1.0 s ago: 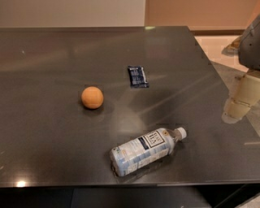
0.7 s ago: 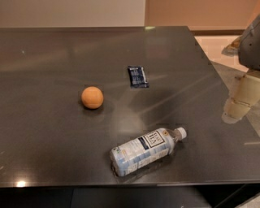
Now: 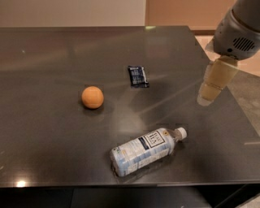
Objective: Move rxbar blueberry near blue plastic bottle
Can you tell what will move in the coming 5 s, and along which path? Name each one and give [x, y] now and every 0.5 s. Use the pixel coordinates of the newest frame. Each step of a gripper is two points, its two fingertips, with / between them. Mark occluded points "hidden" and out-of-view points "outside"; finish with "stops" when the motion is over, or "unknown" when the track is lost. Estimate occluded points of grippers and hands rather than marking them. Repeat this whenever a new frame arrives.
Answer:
robot gripper: [203, 103]/[208, 48] [176, 89]/[191, 45] [156, 83]/[180, 48] [140, 81]/[172, 54] [123, 79]/[163, 61] [123, 82]/[161, 66] [123, 86]/[159, 71] [125, 87]/[156, 75] [130, 85]/[152, 76] [137, 82]/[150, 76] [140, 80]/[153, 74]

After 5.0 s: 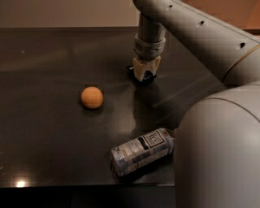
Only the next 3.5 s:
dark blue rxbar blueberry bar: [142, 74] [147, 76] [147, 84] [144, 99] [139, 109] [135, 116] [134, 119] [135, 124]
robot gripper: [140, 80]/[153, 74] [147, 84]/[157, 77] [150, 94]/[159, 84] [147, 109]/[155, 98] [142, 119]/[151, 108] [139, 126]/[148, 115] [138, 129]/[147, 117] [131, 133]/[152, 111]

